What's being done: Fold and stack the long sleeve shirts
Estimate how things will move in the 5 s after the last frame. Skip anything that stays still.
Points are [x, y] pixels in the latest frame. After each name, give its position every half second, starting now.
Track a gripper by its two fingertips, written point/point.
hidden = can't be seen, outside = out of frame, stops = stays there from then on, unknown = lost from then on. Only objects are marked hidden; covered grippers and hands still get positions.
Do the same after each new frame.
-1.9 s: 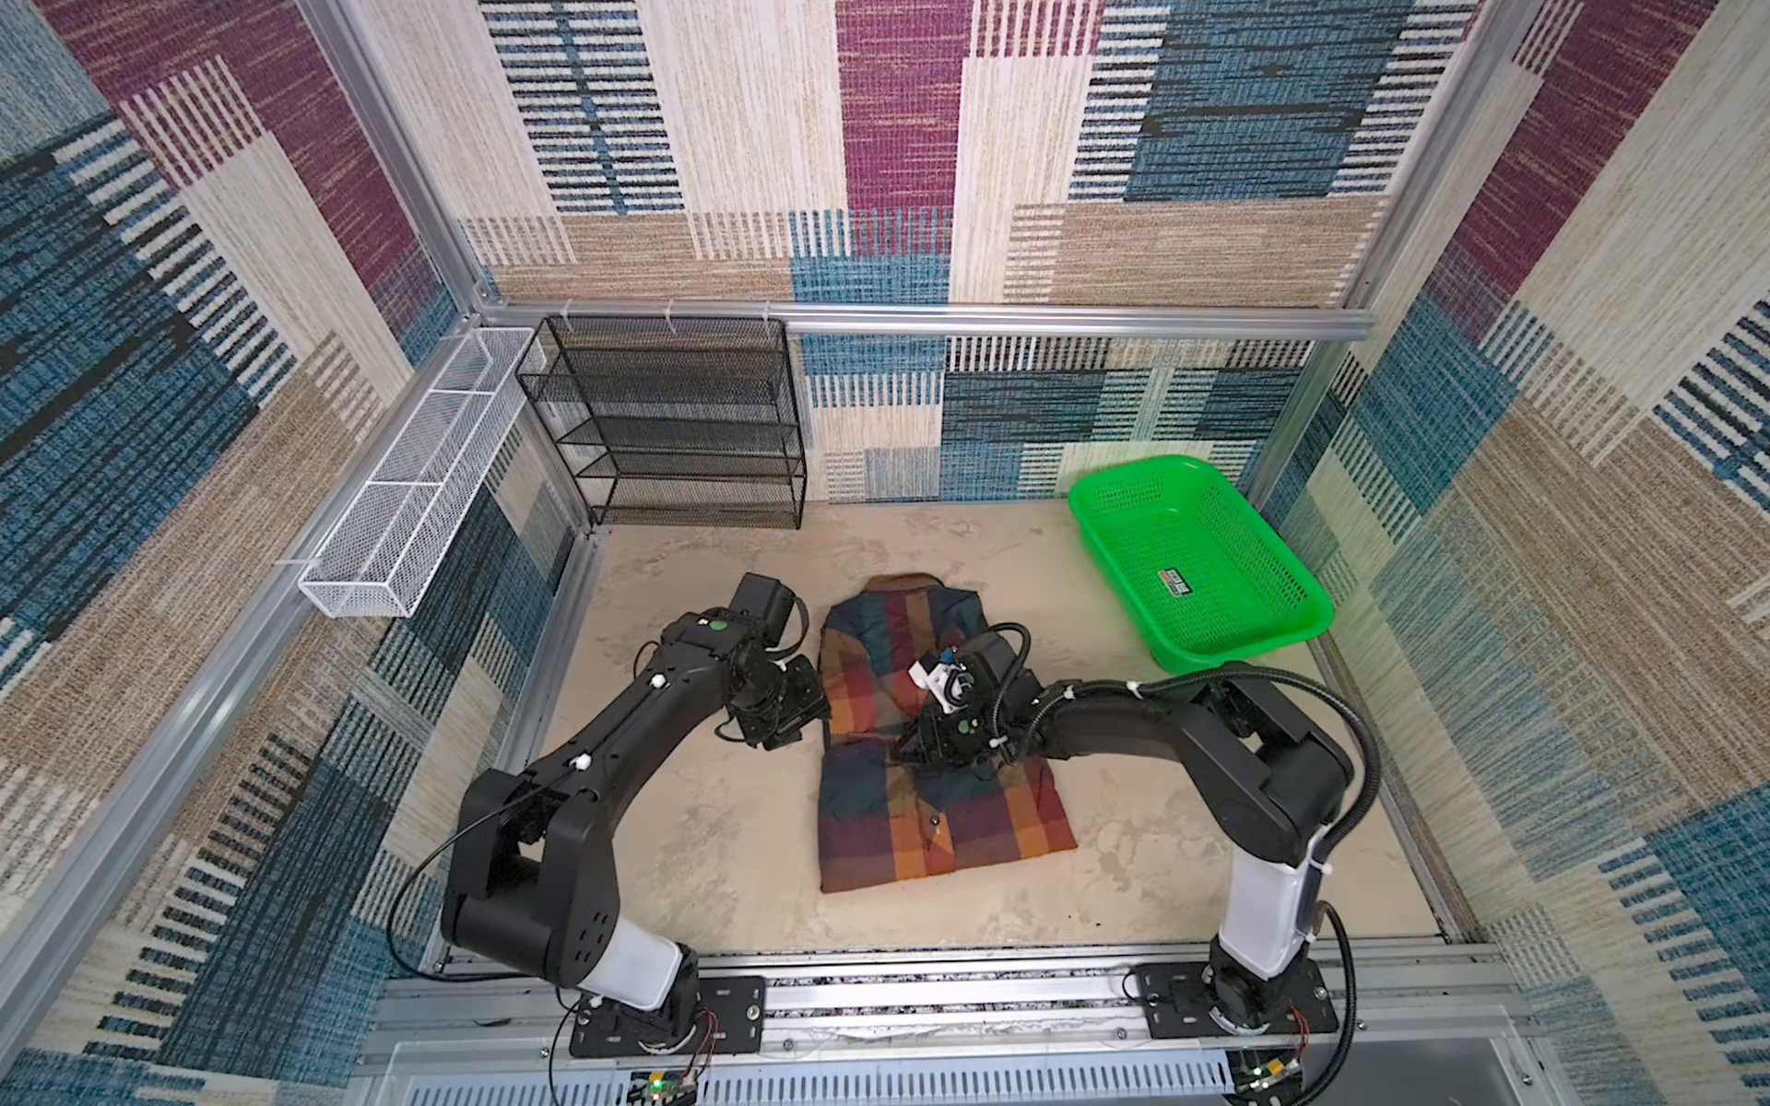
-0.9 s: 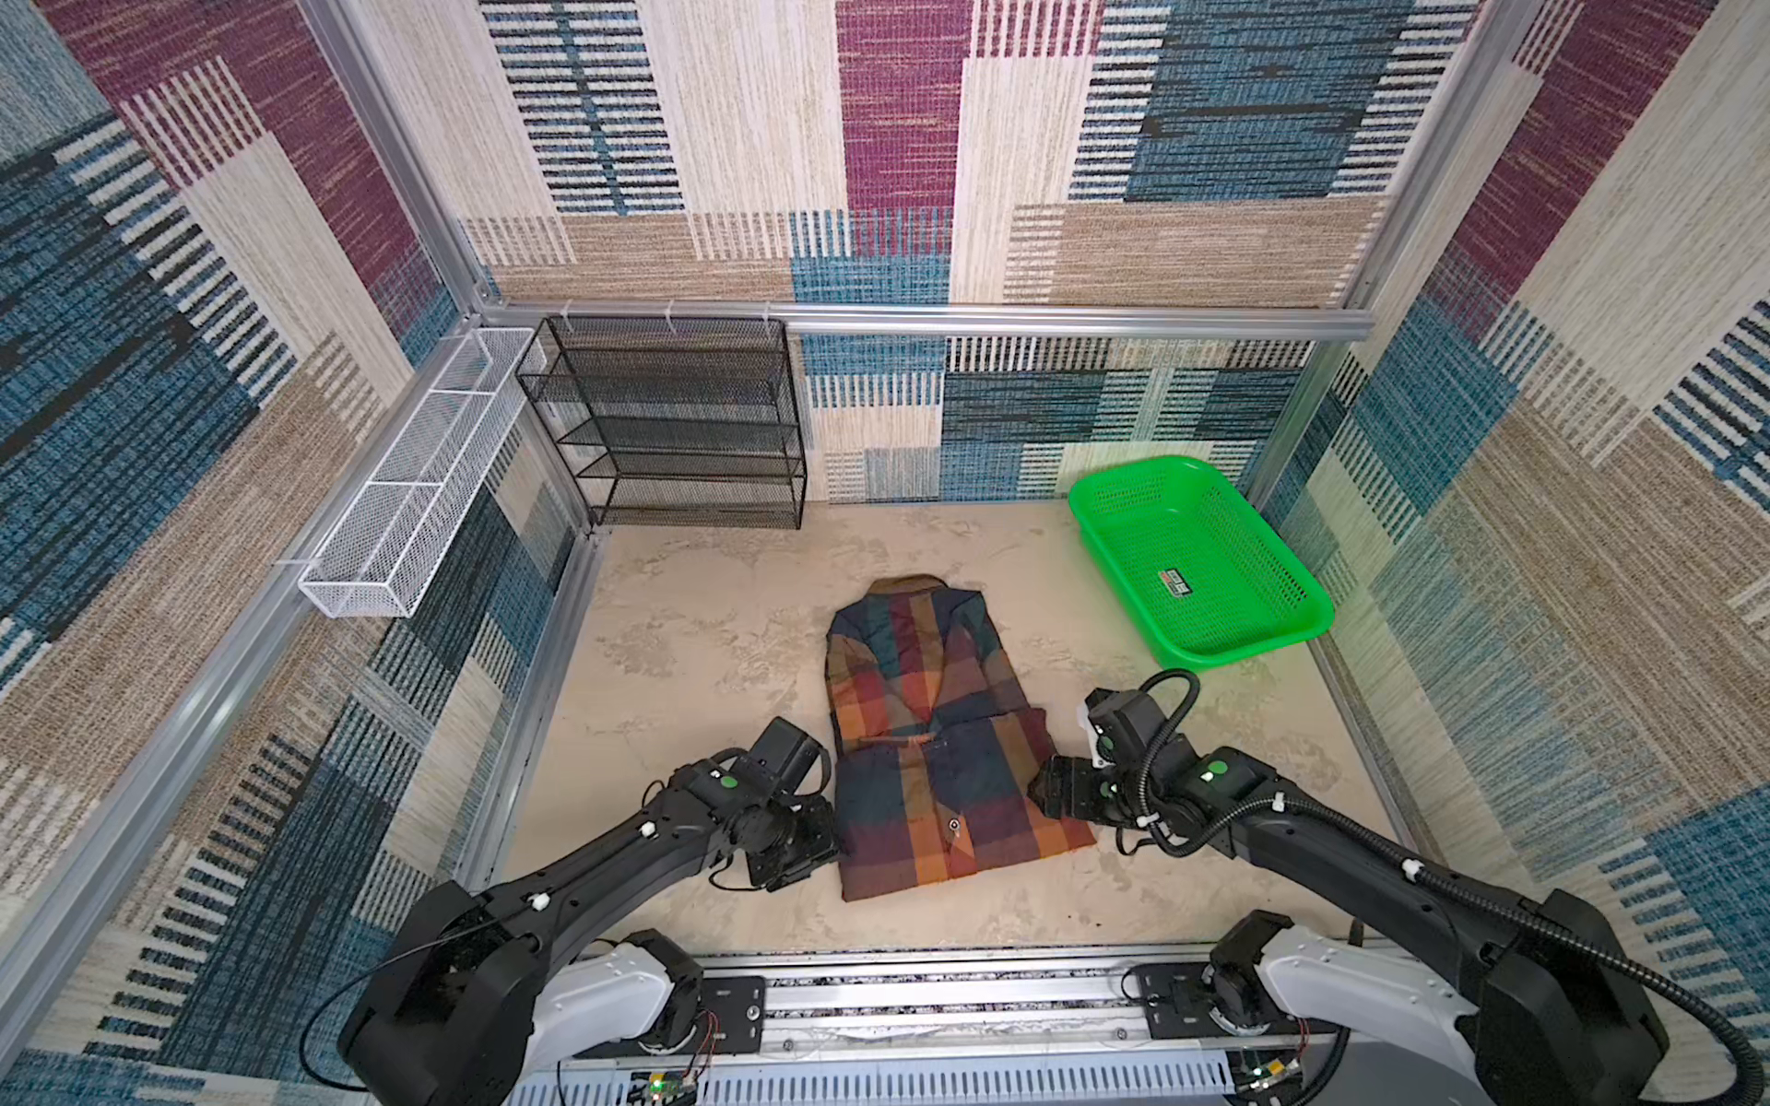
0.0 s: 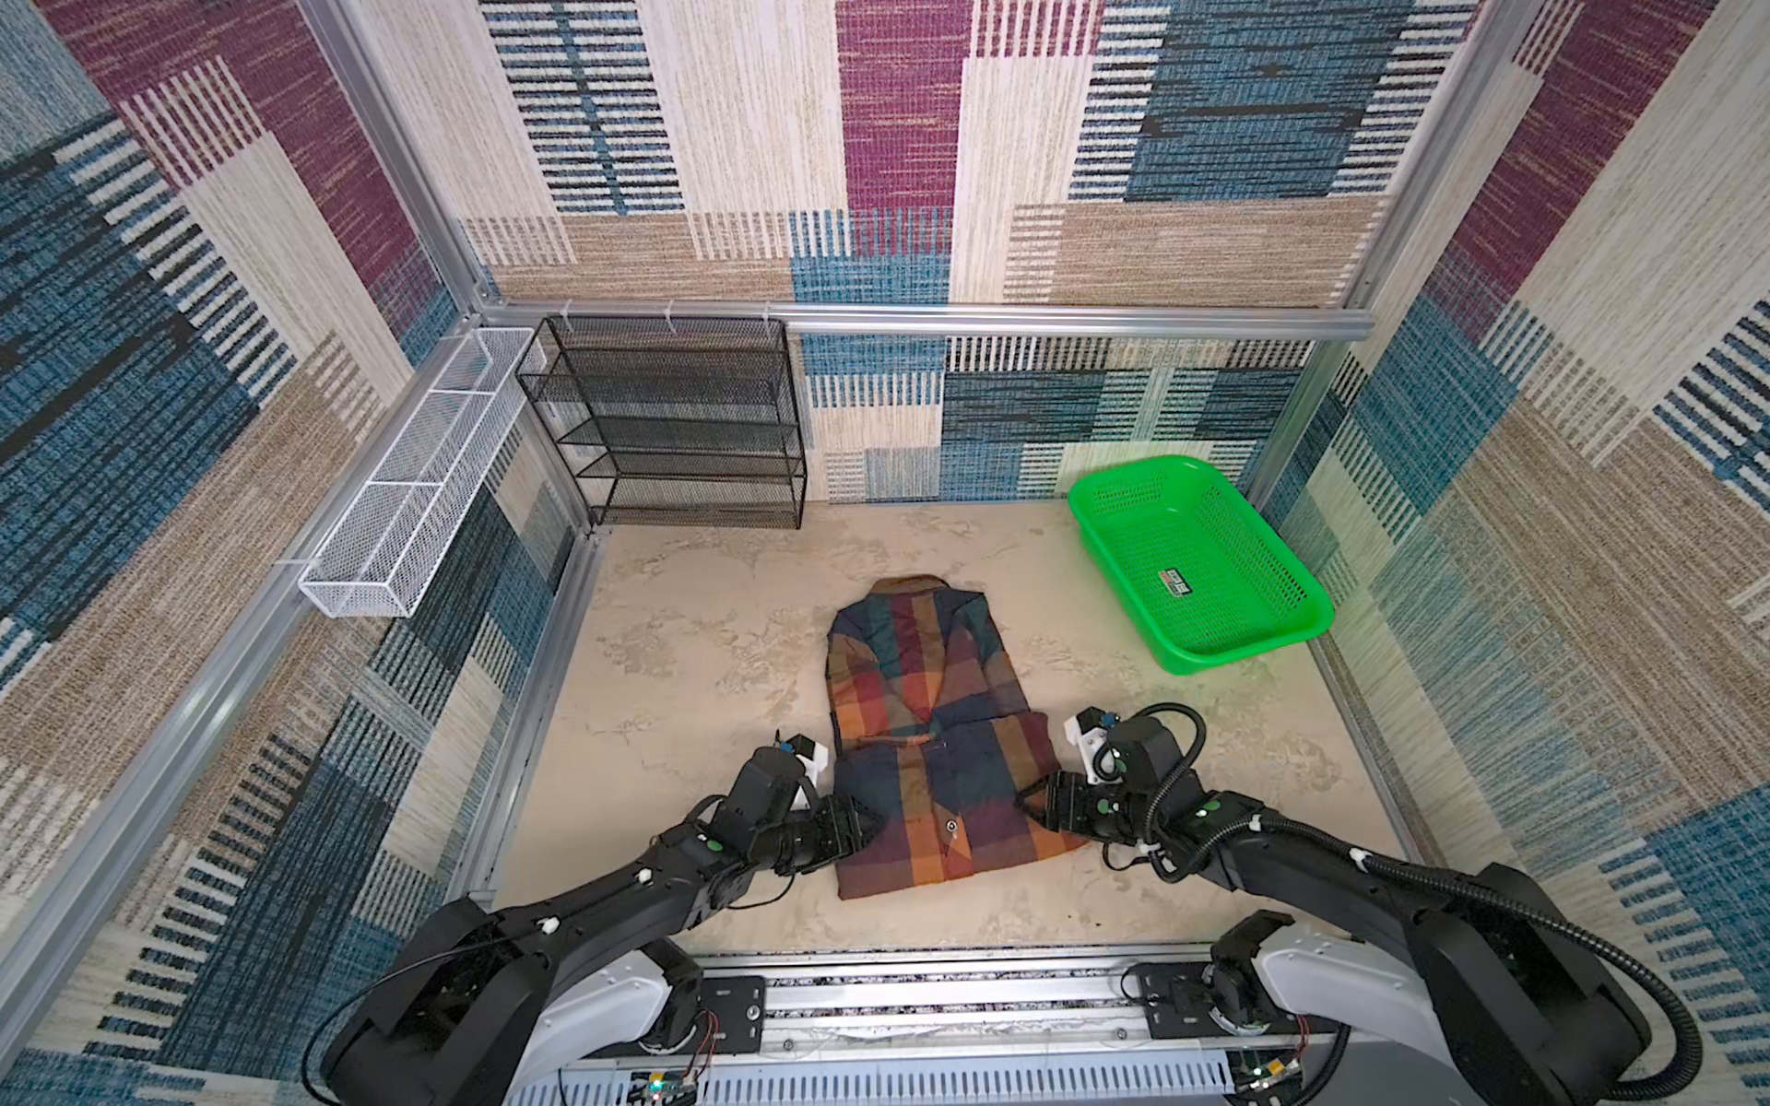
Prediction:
plaid long sleeve shirt: [943, 741] [940, 766] [934, 759] [920, 754] [906, 747] [891, 761] [890, 781] [886, 797] [890, 799] [896, 785] [923, 720]
robot's left gripper: [850, 841]/[882, 828] [859, 856]/[861, 855] [866, 828]/[868, 826] [847, 820]/[849, 817] [839, 818]/[841, 815] [823, 851]/[824, 847] [824, 892]/[827, 888] [823, 924]/[824, 921] [780, 925]/[818, 883] [753, 890]/[798, 849] [764, 845]/[812, 809]
robot's right gripper: [1018, 809]/[1050, 817] [1032, 846]/[1034, 846] [1028, 823]/[1029, 823] [1012, 778]/[1013, 779] [1000, 754]/[1001, 755] [990, 763]/[991, 764] [1008, 816]/[1008, 817] [1010, 808]/[1036, 826] [932, 789]/[949, 790] [905, 817]/[917, 820] [936, 722]/[972, 717]

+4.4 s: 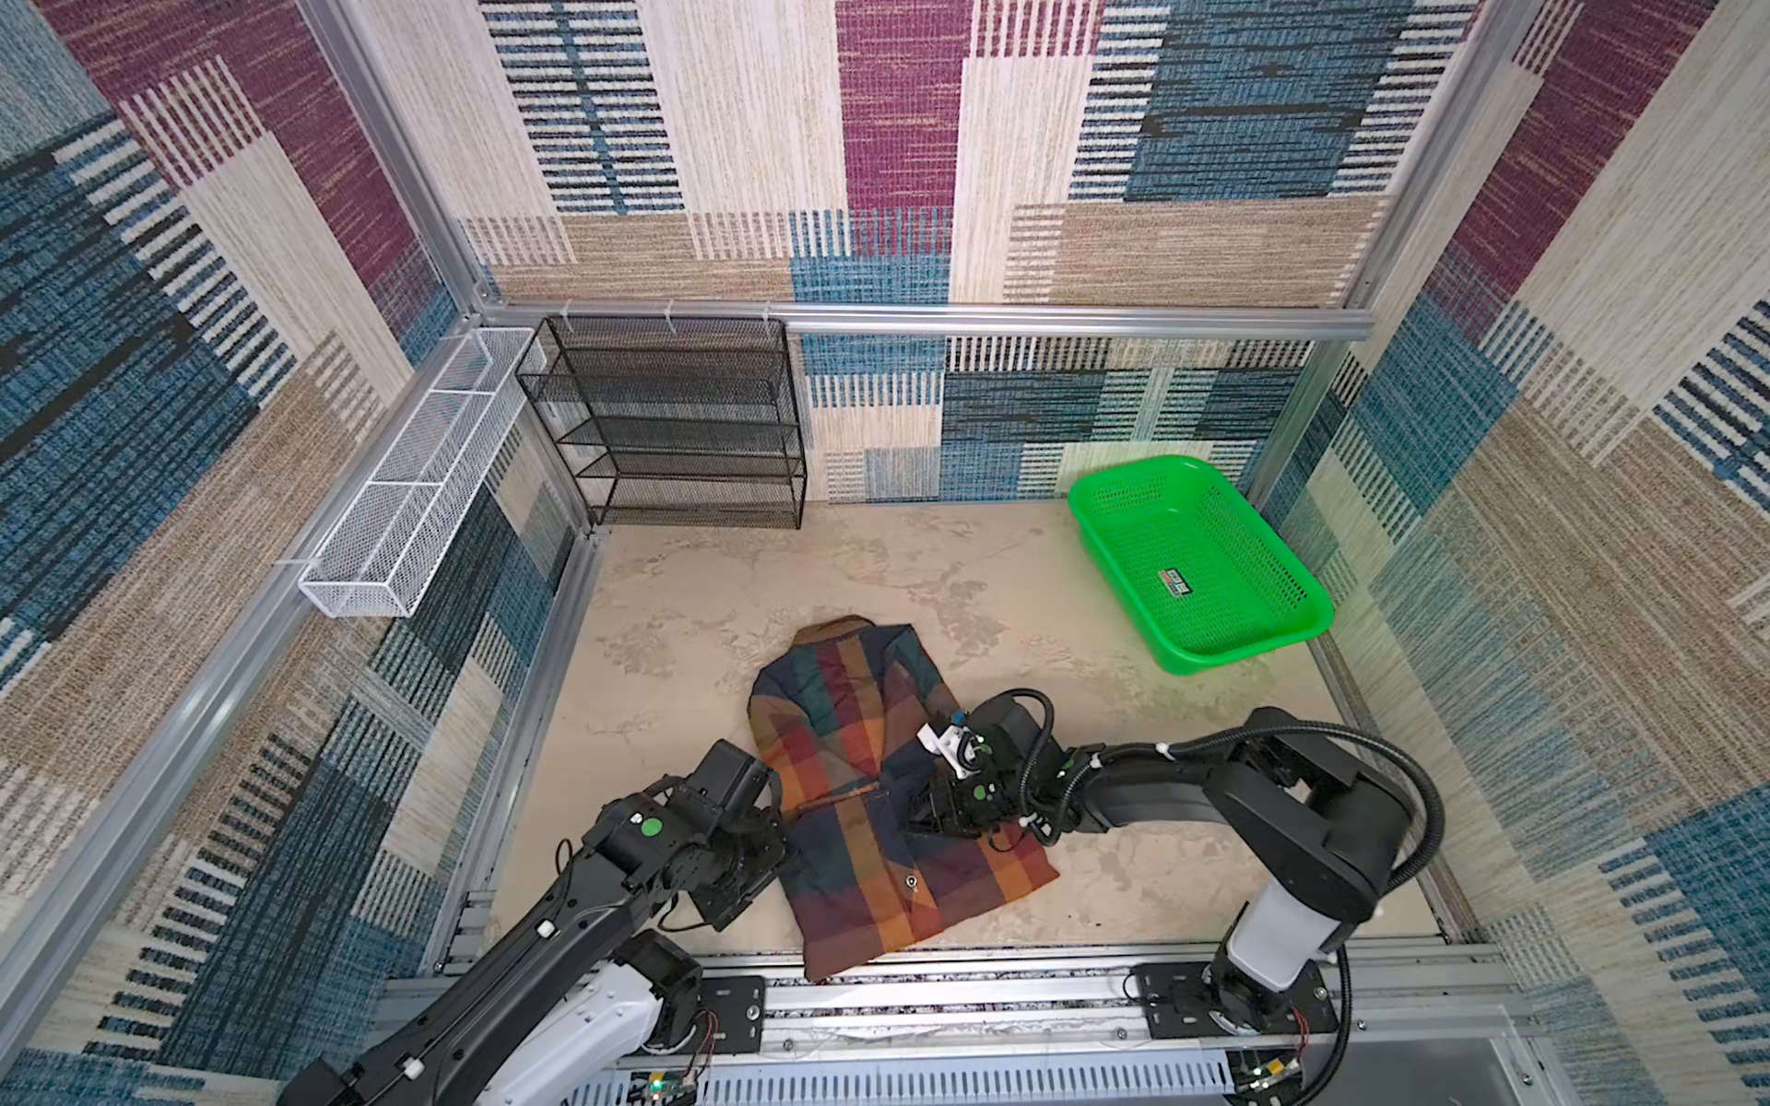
plaid long sleeve shirt: [890, 799] [917, 726] [950, 710] [964, 708] [956, 717] [943, 743] stops
robot's left gripper: [751, 897]/[796, 854] [763, 874]/[810, 835] [786, 713]/[836, 691] [819, 636]/[864, 629] [802, 713]/[841, 700] [781, 803]/[822, 781] [817, 730]/[857, 713] [858, 774]/[893, 766] stops
robot's right gripper: [900, 824]/[913, 826] [923, 741]/[949, 738] [1004, 763]/[1050, 771] [1057, 776]/[1101, 804] [1053, 745]/[1087, 772] [1054, 718]/[1092, 739] [1045, 725]/[1080, 742] [1039, 729]/[1064, 741] [1048, 756]/[1061, 762] [1049, 732]/[1052, 733] [1035, 711]/[1037, 711]

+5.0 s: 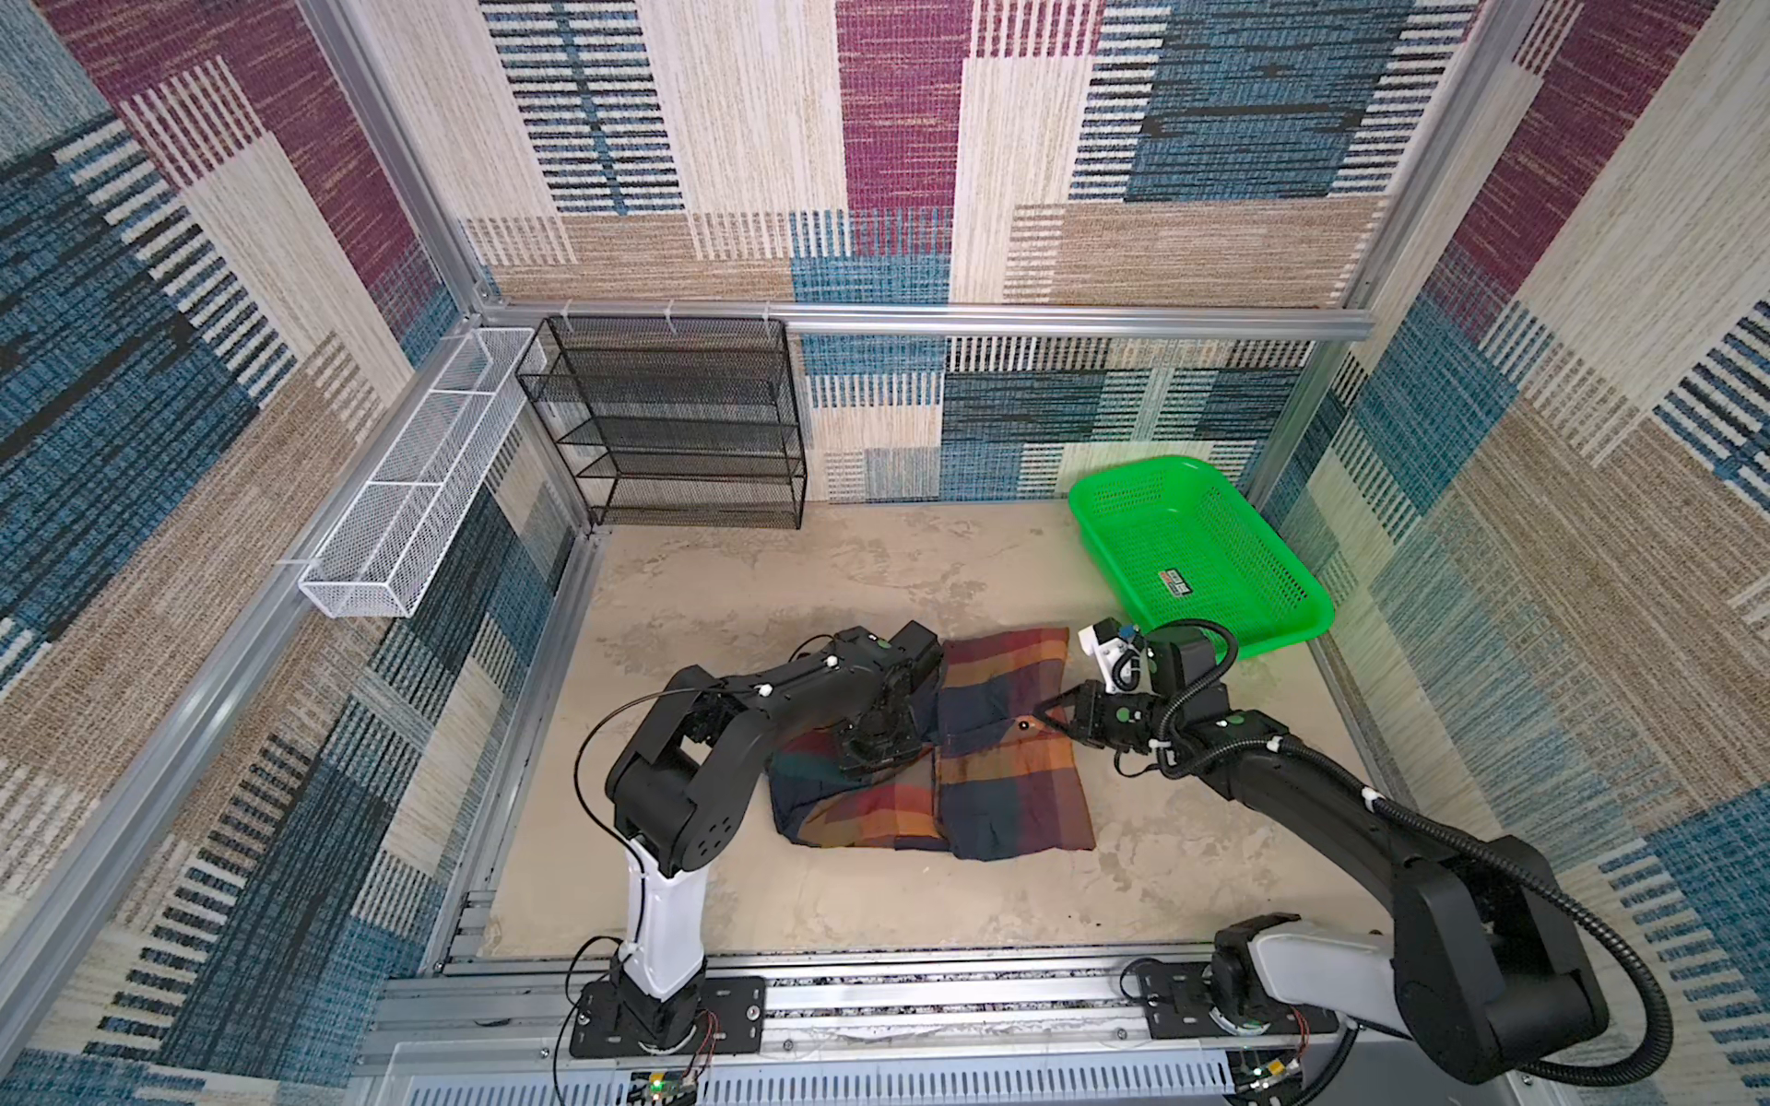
plaid long sleeve shirt: [938, 749] [940, 747] [943, 741] [941, 737] [937, 735] [930, 735] [926, 735] [924, 735] [908, 740] [876, 748] [848, 760]
robot's left gripper: [863, 785]/[895, 776] [887, 758]/[920, 746] [920, 756]/[942, 749] [928, 767]/[939, 763] [929, 765]/[939, 761] [938, 762]/[950, 757] [926, 759]/[955, 745] [880, 774]/[908, 760] [799, 791]/[825, 773] [786, 831]/[811, 814] [771, 851]/[794, 835]
robot's right gripper: [1035, 711]/[1037, 711] [1037, 704]/[1039, 704] [1036, 695]/[1038, 696] [1017, 686]/[1019, 686] [1001, 683]/[1003, 683] [969, 684]/[971, 685] [963, 675]/[965, 675] [969, 676]/[971, 676] [957, 671]/[959, 671] [894, 683]/[896, 682] [831, 696]/[833, 696]

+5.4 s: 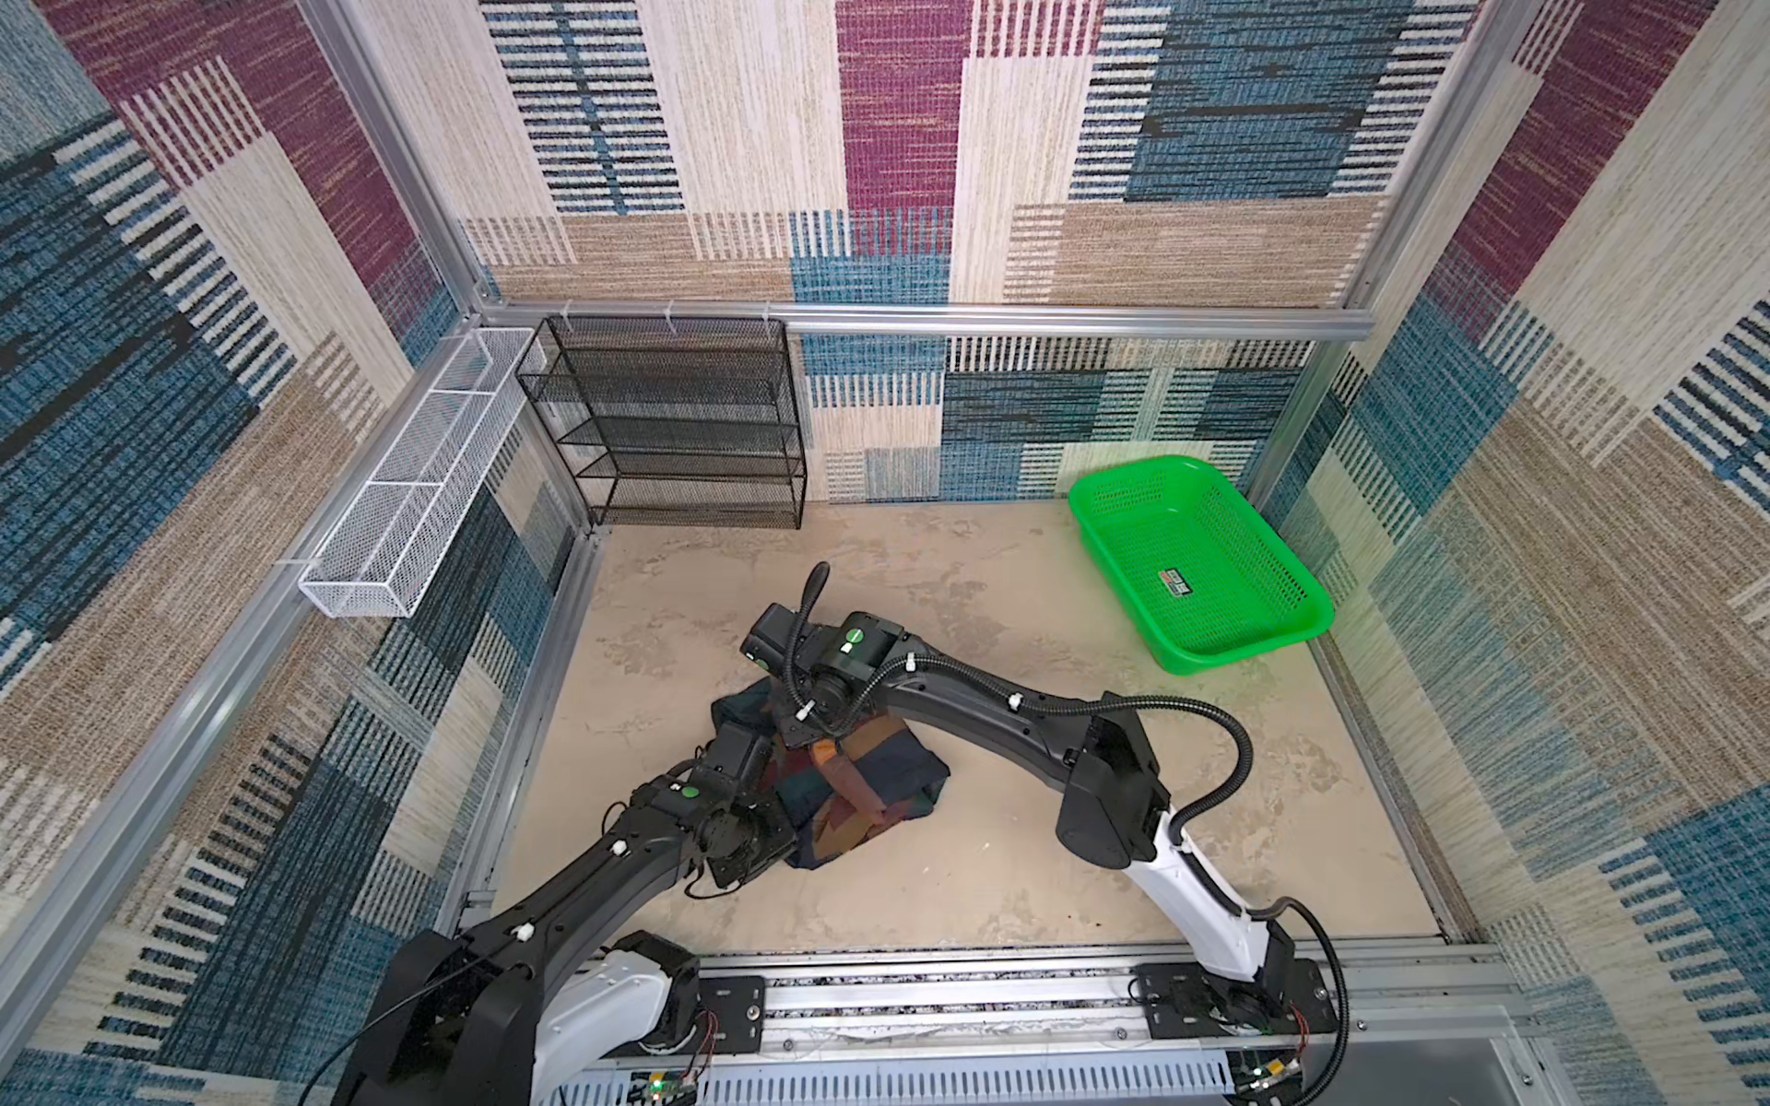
plaid long sleeve shirt: [830, 771] [817, 775] [807, 775] [805, 766] [792, 773] [779, 780] [775, 780] [766, 778] [838, 773] [862, 776] [865, 779]
robot's left gripper: [773, 858]/[793, 845] [775, 853]/[792, 841] [759, 864]/[776, 851] [742, 844]/[760, 831] [731, 836]/[751, 821] [715, 833]/[735, 816] [722, 842]/[743, 824] [726, 840]/[747, 823] [727, 839]/[748, 820] [749, 814]/[770, 794] [749, 860]/[770, 841]
robot's right gripper: [805, 724]/[807, 723] [781, 758]/[783, 757] [738, 769]/[766, 768] [866, 723]/[893, 722] [844, 804]/[868, 799] [795, 831]/[817, 824] [808, 789]/[847, 780] [780, 871]/[802, 863] [911, 786]/[944, 786] [879, 804]/[921, 777] [879, 844]/[916, 806]

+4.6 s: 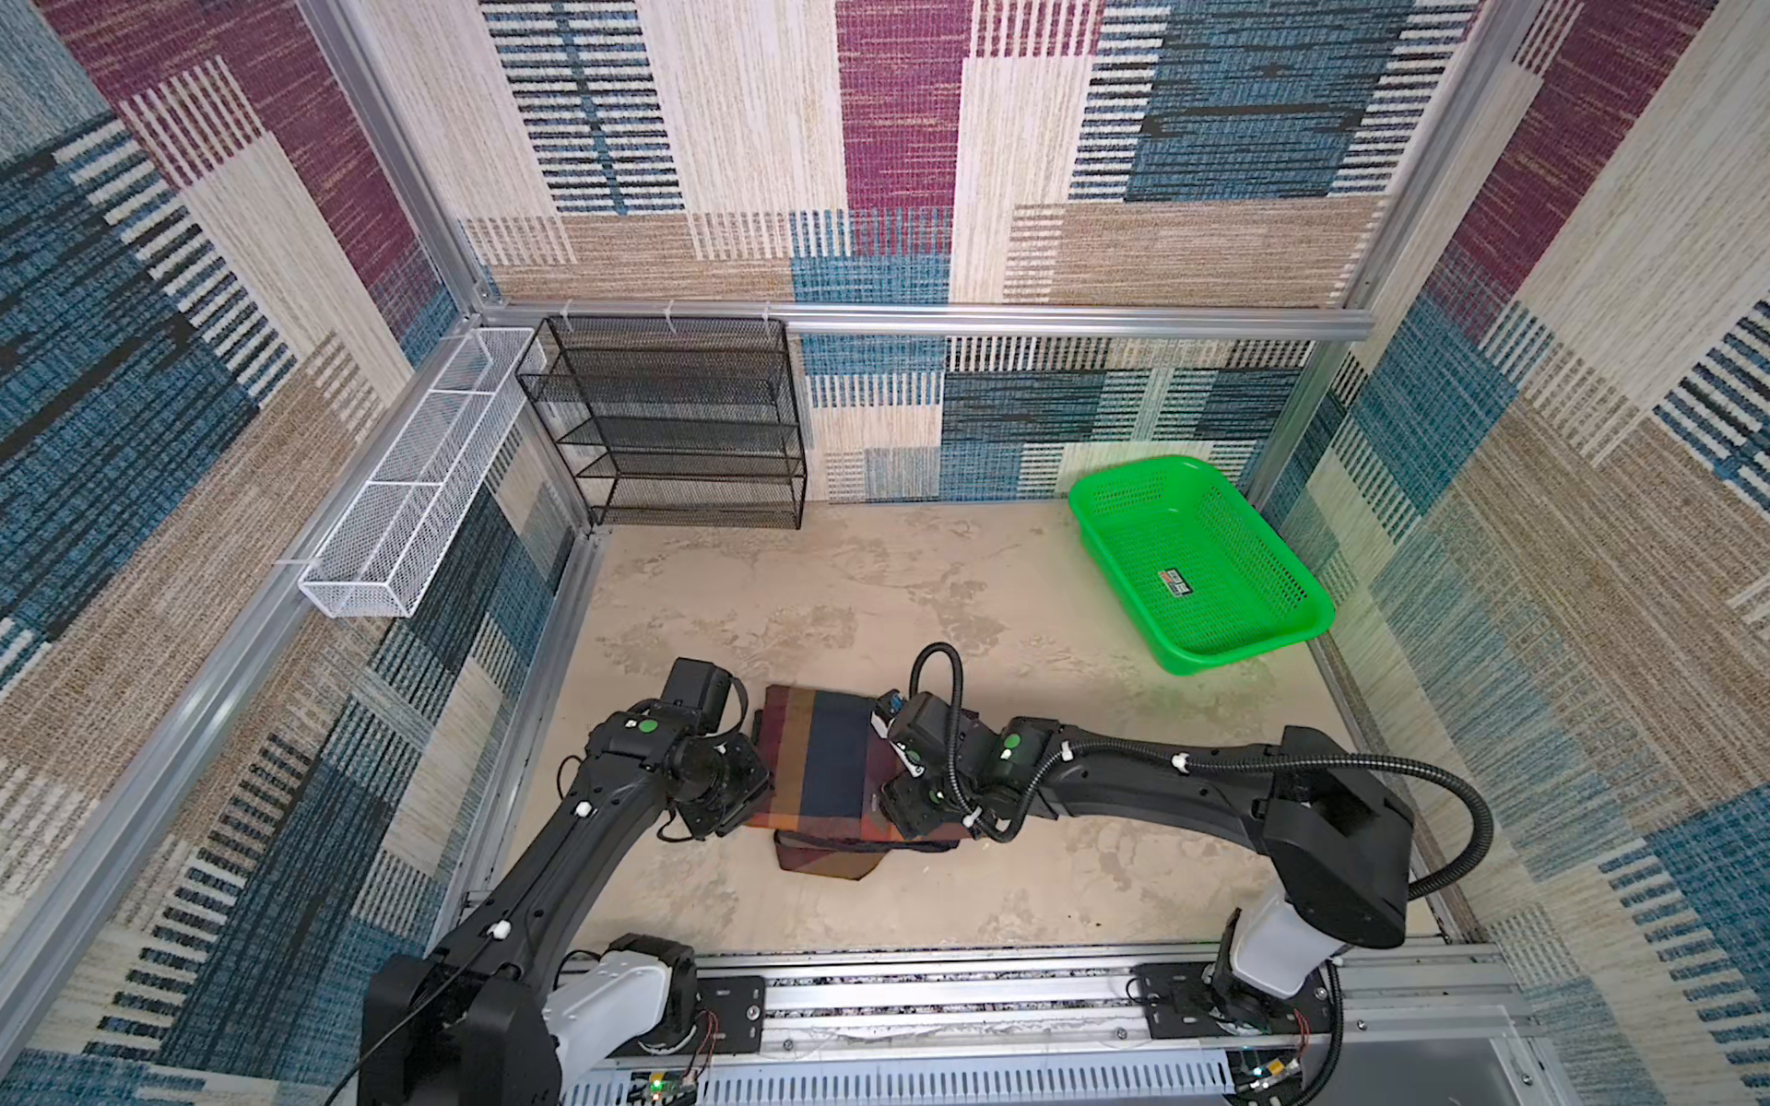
plaid long sleeve shirt: [863, 777] [866, 780] [868, 780] [871, 782] [871, 782] [876, 784] [875, 784] [873, 780] [882, 766] [882, 769] [915, 782]
robot's left gripper: [752, 812]/[773, 793] [745, 857]/[767, 838] [702, 868]/[764, 821] [723, 886]/[780, 835] [745, 878]/[797, 829] [751, 867]/[801, 819] [669, 818]/[728, 763] [601, 798]/[676, 750] [573, 800]/[652, 752] stops
robot's right gripper: [882, 810]/[923, 781] [882, 839]/[920, 800] [915, 868]/[955, 804] [932, 873]/[961, 808] [927, 861]/[942, 825] [931, 870]/[941, 844] [861, 888]/[892, 812] [838, 900]/[858, 828] [851, 842]/[873, 789] [856, 837]/[857, 835] [886, 858]/[886, 855]

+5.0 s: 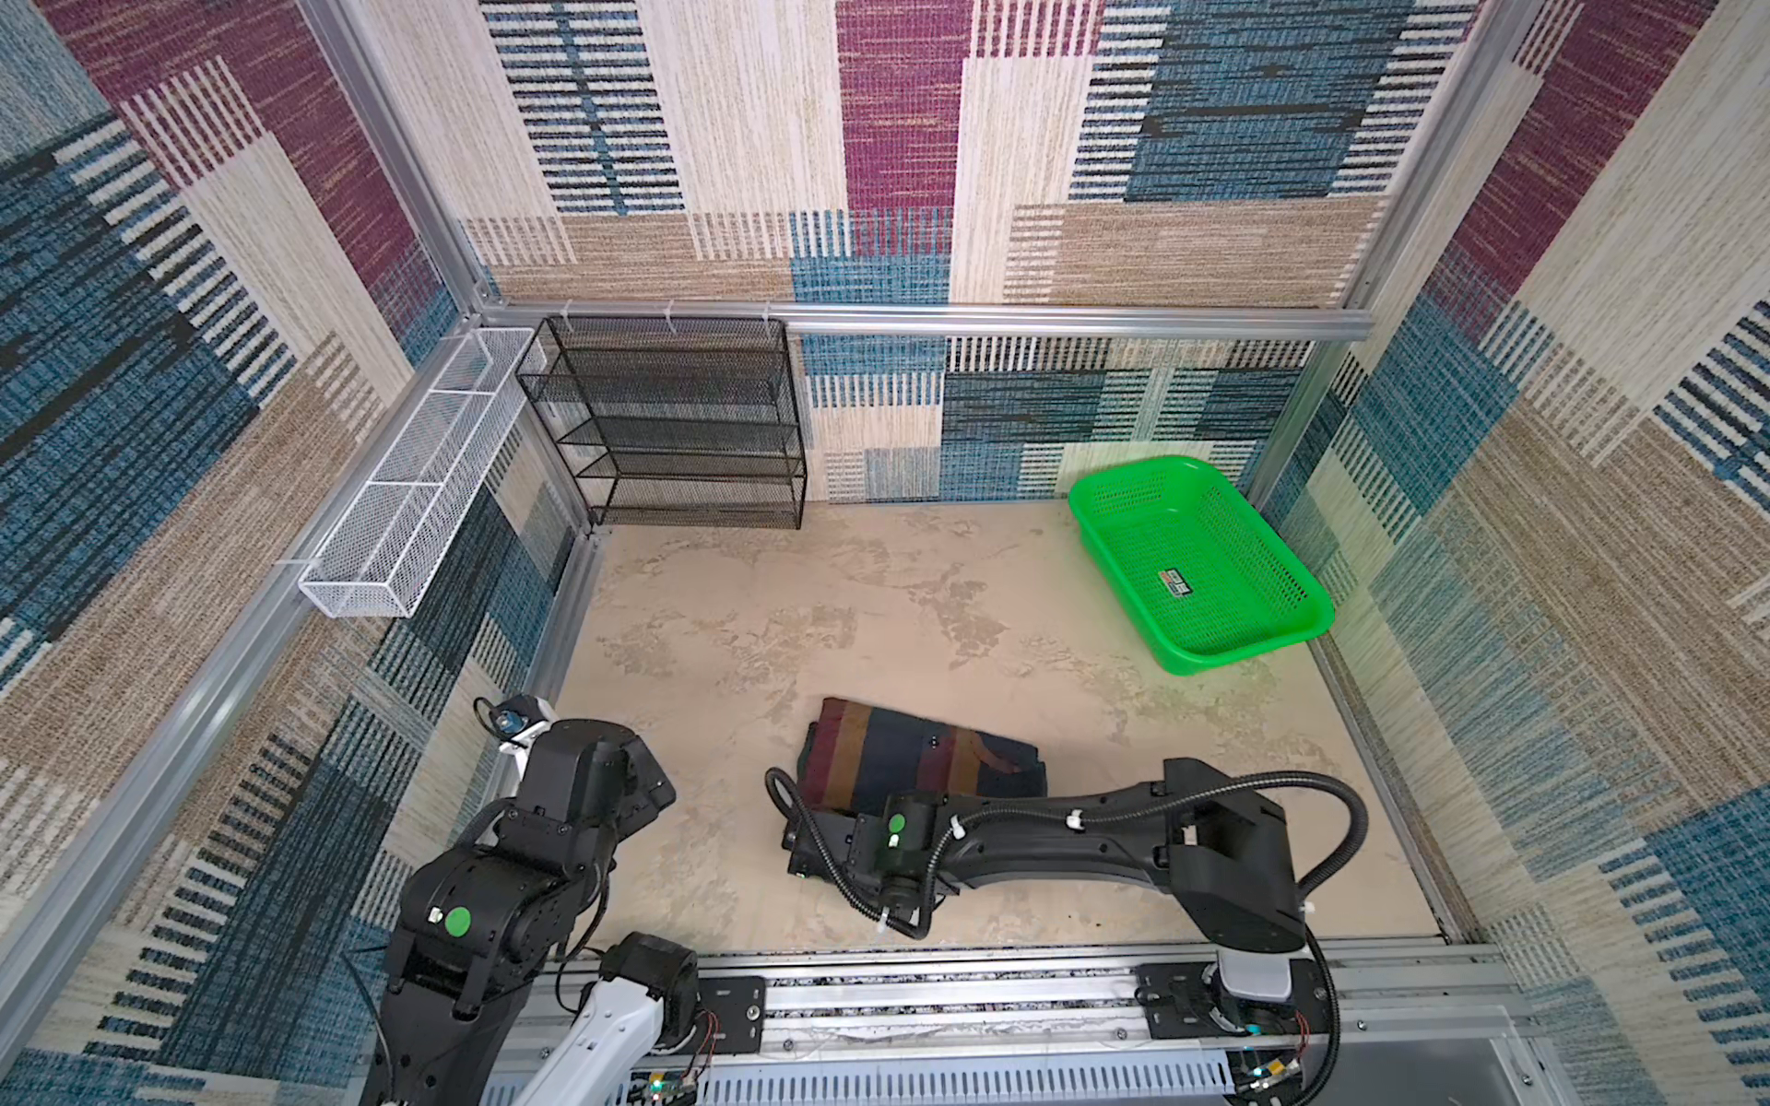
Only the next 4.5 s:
plaid long sleeve shirt: [915, 782] [883, 802] [846, 804] [822, 775] [812, 740] [813, 733] [813, 733] [809, 726] [810, 713] [810, 711]
robot's left gripper: [564, 804]/[642, 755] [561, 808]/[639, 759] [558, 809]/[637, 760] [563, 805]/[642, 758] [574, 803]/[652, 758] [617, 793]/[692, 754] [660, 730]/[725, 700] [664, 731]/[722, 704] [673, 736]/[729, 708] [704, 715]/[748, 693]
robot's right gripper: [886, 858]/[886, 855] [856, 845]/[857, 841] [843, 773]/[844, 769] [820, 704]/[821, 702] [821, 671]/[822, 669] [846, 642]/[880, 624] [916, 748]/[950, 739] [885, 718]/[887, 717] [901, 710]/[904, 710] [893, 709]/[907, 705]

